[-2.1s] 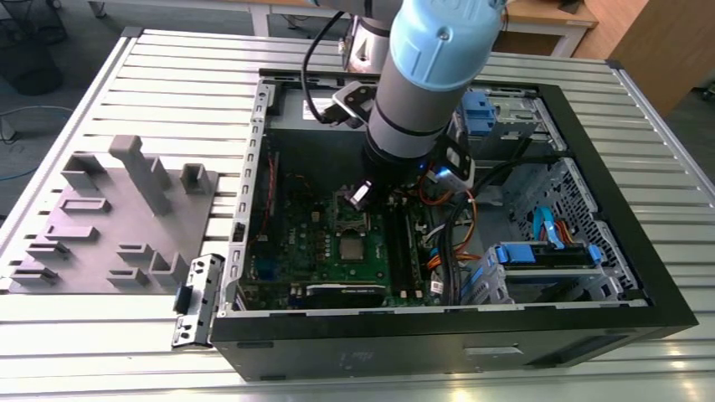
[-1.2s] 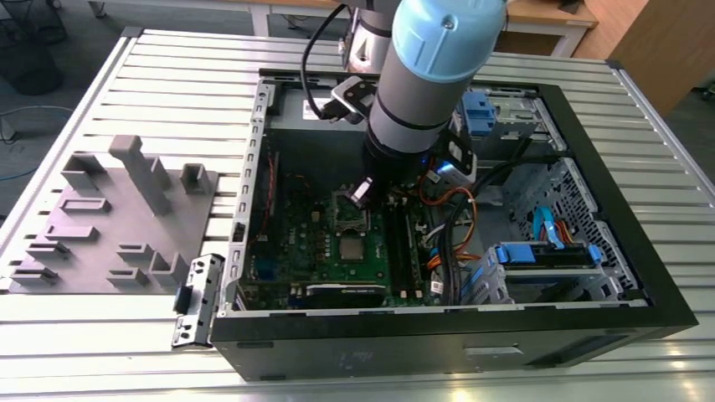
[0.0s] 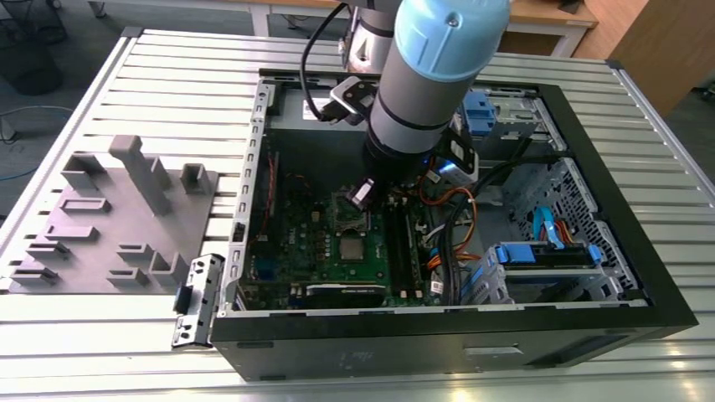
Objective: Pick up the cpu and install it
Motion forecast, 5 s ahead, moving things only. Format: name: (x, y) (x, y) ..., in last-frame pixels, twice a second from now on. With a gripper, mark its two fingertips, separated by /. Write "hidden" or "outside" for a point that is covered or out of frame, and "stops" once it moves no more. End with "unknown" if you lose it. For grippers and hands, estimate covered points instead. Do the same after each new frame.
gripper: (376, 206)/(376, 207) (376, 207)/(376, 207) (377, 207)/(376, 208) (377, 209)/(376, 209) (377, 212)/(376, 212) (378, 214)/(378, 214) (381, 216)/(381, 216) (382, 218)/(382, 218) stops

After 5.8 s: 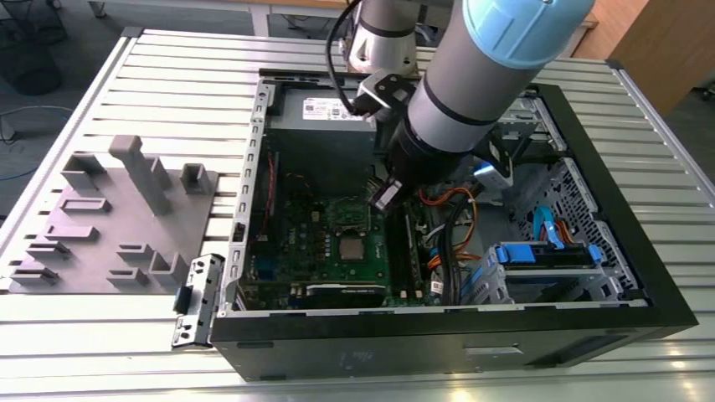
gripper: (391, 213)/(390, 213) (393, 212)/(393, 212) (393, 210)/(393, 210) (393, 207)/(393, 208) (392, 205)/(392, 205) (390, 203)/(390, 203) (387, 202)/(387, 202) (384, 201)/(384, 201) (381, 201)/(381, 201) stops

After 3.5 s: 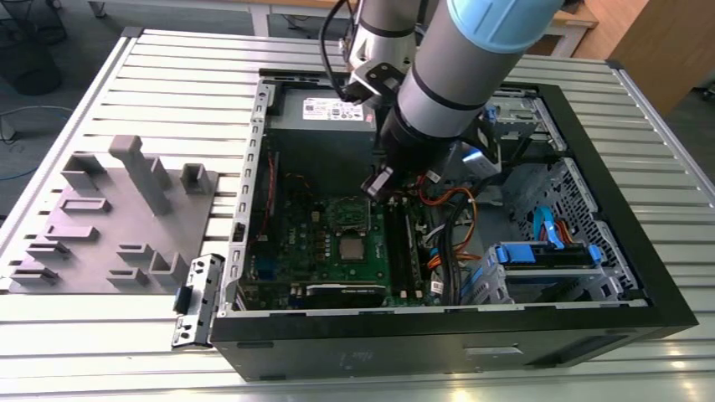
metal CPU socket retention plate: (349, 214) (349, 214) (349, 214) (349, 214) (349, 214) (349, 215) (349, 216) (349, 217) (350, 218) (351, 221) (351, 238)
gripper: (384, 201)/(384, 201) (381, 201)/(381, 201) (379, 201)/(379, 201) (378, 201)/(378, 202) (378, 203)/(378, 203) (378, 205)/(378, 205) (378, 208)/(378, 208) (378, 210)/(378, 210) (378, 213)/(378, 213) stops

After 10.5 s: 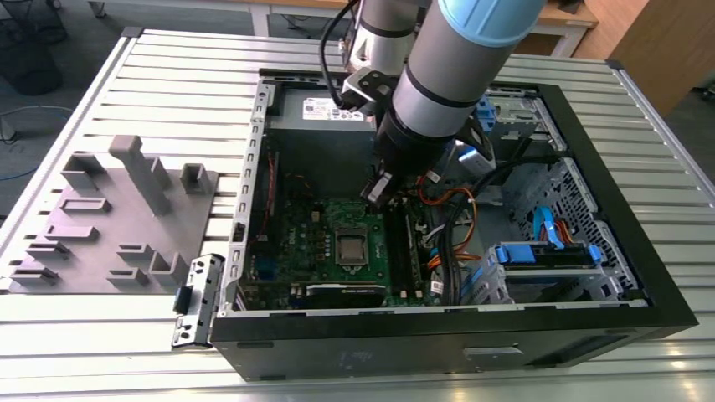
gripper: (380, 210)/(380, 211) (381, 211)/(380, 211) (381, 210)/(380, 211) (382, 206)/(381, 206) (382, 205)/(381, 206) (378, 210)/(378, 211) (372, 215)/(371, 216) (366, 221)/(365, 221) stops

